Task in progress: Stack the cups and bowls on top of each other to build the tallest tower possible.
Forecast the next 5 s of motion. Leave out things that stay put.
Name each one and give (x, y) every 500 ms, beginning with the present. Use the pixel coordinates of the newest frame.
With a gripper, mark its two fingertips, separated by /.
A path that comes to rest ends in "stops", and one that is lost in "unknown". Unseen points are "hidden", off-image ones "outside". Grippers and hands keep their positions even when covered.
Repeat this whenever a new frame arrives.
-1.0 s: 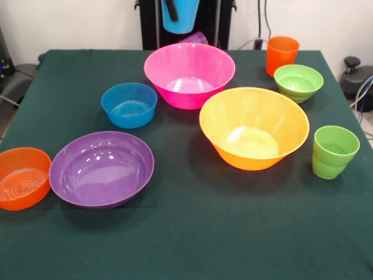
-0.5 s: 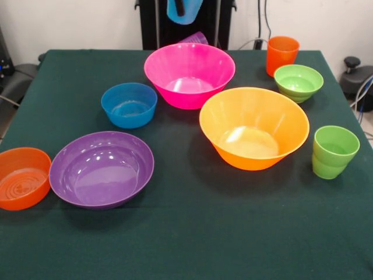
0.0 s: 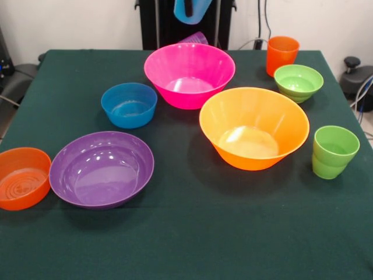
blue plastic cup: (194, 1) (180, 2) (170, 6) (168, 7) (166, 15) (164, 23) (163, 36) (159, 45) (149, 50) (125, 48) (96, 50)
gripper: (188, 12)/(188, 12) (171, 13)/(171, 13) (161, 18)/(161, 18) (159, 19)/(159, 19) (157, 26)/(157, 26) (154, 36)/(154, 36) (152, 51)/(152, 51) (150, 59)/(150, 59) (137, 63)/(137, 63) (112, 60)/(112, 60) (85, 63)/(85, 63)

